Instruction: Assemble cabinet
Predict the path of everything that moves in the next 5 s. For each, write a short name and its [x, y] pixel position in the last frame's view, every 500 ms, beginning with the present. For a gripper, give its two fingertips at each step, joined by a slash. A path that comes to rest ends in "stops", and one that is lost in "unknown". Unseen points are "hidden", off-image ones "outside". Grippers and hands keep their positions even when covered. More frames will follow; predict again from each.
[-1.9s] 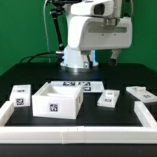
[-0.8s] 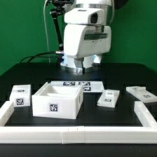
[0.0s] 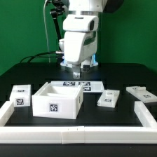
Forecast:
white cabinet body: [58, 101] [58, 101] [58, 101] [58, 101] [58, 101] [58, 100] [59, 99] [65, 106] [76, 111] [88, 112] [104, 114]
gripper: [77, 78]/[84, 72] [70, 82]/[75, 75] [68, 86]/[73, 79] [70, 95]/[75, 86] [71, 96]/[75, 89] [73, 92]/[73, 92] [73, 92]/[73, 92] [75, 94]/[75, 94] [82, 99]/[82, 99] [89, 101]/[89, 100] [110, 103]/[110, 103]

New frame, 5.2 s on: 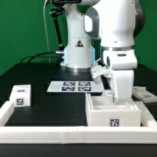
white cabinet body: [113, 114] [118, 116] stops
gripper: [117, 104]/[117, 103] [123, 106]/[122, 104] [124, 109]/[120, 101] [125, 110]/[120, 99] [127, 90]/[122, 82] [136, 88]/[130, 80] [141, 89]/[131, 82] [146, 89]/[133, 82] [148, 91]/[136, 84] [145, 95]/[135, 88] [139, 92]/[138, 91]

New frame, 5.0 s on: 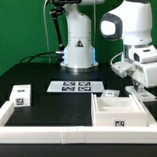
white cabinet door with handle: [141, 93] [140, 93] [130, 90] [121, 86] [118, 86] [118, 87] [119, 88] [119, 88] [119, 88] [123, 88] [124, 88]
gripper: [139, 92]/[138, 91] [138, 92]/[137, 91] [122, 83]/[121, 83] [118, 84]/[118, 84] [115, 85]/[114, 84] [116, 85]/[115, 84] [116, 86]/[116, 85] [117, 86]/[117, 85] [118, 86]/[117, 85] [121, 85]/[121, 85] [122, 85]/[122, 85]

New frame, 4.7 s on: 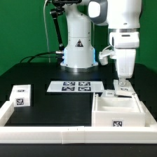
white cabinet door with handle: [124, 88] [124, 88] [125, 88] [125, 88] [124, 88] [123, 88] [123, 88] [124, 89] [124, 90] [125, 90] [125, 95]
gripper: [122, 85]/[122, 85] [122, 85]/[122, 84] [122, 85]/[121, 84] [123, 85]/[123, 84] [122, 85]/[122, 85] [121, 85]/[121, 85] [121, 86]/[121, 85] [122, 86]/[122, 85] [122, 87]/[122, 86] [122, 88]/[122, 87] [123, 94]/[123, 93]

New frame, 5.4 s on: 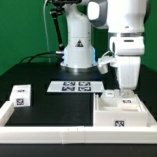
white cabinet door with handle: [126, 99] [127, 102] [130, 106] stops
white cabinet door with handle: [109, 98] [109, 98] [109, 98] [109, 98] [109, 98] [109, 98] [109, 98] [109, 98] [109, 98] [109, 97] [108, 93]
gripper: [123, 97]/[123, 96] [124, 99]/[124, 98] [126, 104]/[126, 103] [126, 104]/[125, 101] [121, 94]/[119, 86] [113, 83]/[114, 76] [113, 85]/[114, 79] [112, 89]/[114, 83] [111, 97]/[113, 89] [111, 98]/[112, 92] [112, 95]/[112, 94]

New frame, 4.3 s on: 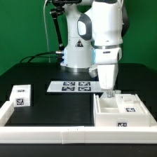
white cabinet door with handle: [109, 98] [108, 95] [108, 91] [107, 88] [109, 87] [111, 86] [110, 86] [107, 87] [105, 88] [105, 89] [106, 90]
gripper: [111, 99]/[112, 92] [111, 96]/[112, 94] [112, 95]/[112, 94] [108, 86]/[108, 85] [106, 85]/[106, 84] [107, 85]/[107, 84] [111, 84]/[111, 83] [107, 86]/[107, 86] [105, 86]/[105, 86] [105, 87]/[105, 86] [106, 88]/[106, 87]

